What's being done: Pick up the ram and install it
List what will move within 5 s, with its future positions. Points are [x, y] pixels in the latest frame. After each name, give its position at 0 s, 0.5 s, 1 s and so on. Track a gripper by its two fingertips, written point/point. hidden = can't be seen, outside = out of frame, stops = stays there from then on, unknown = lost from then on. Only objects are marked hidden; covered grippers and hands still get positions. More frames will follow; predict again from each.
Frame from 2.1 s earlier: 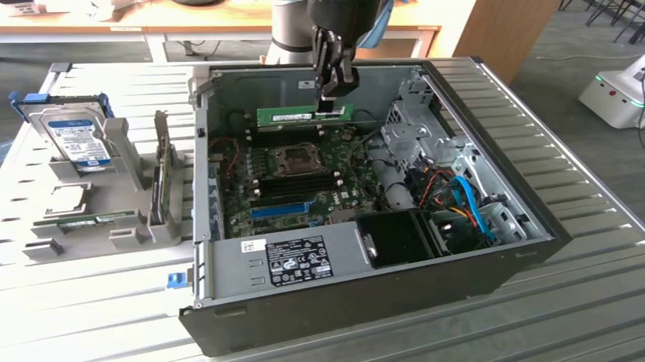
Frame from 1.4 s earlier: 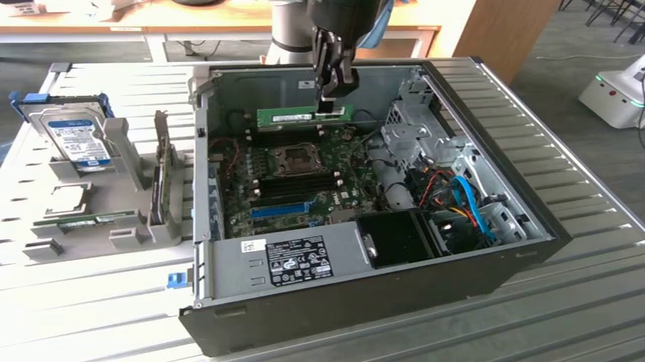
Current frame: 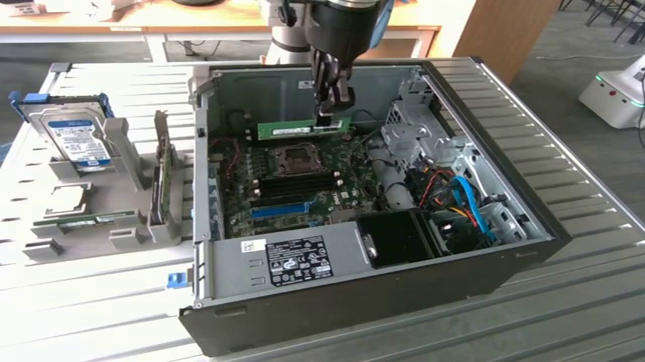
green RAM stick: [304, 129] [303, 133] [303, 137] [303, 140] [302, 143] [302, 147] [302, 150] [302, 153] [301, 157] [301, 160] [301, 163]
black robot gripper: [324, 127]/[322, 123] [323, 130]/[322, 126] [322, 135]/[321, 131] [322, 138]/[321, 134] [321, 141]/[321, 137] [321, 144]/[320, 140] [321, 147]/[320, 143] [320, 150]/[319, 146] [319, 154]/[319, 149] [319, 157]/[319, 153] [319, 160]/[319, 156]

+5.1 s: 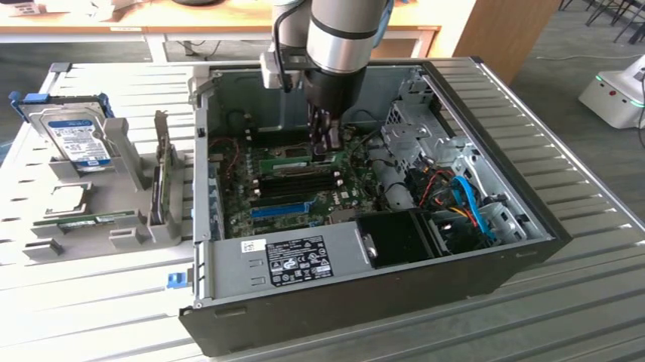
green RAM stick: [301, 164] [300, 167] [300, 169] [300, 172] [300, 175] [299, 177] [299, 178] stops
black robot gripper: [319, 161]/[319, 157] [318, 164]/[318, 160] [317, 167]/[317, 163] [317, 170]/[317, 166] [317, 173]/[317, 169] [316, 175]/[316, 171] stops

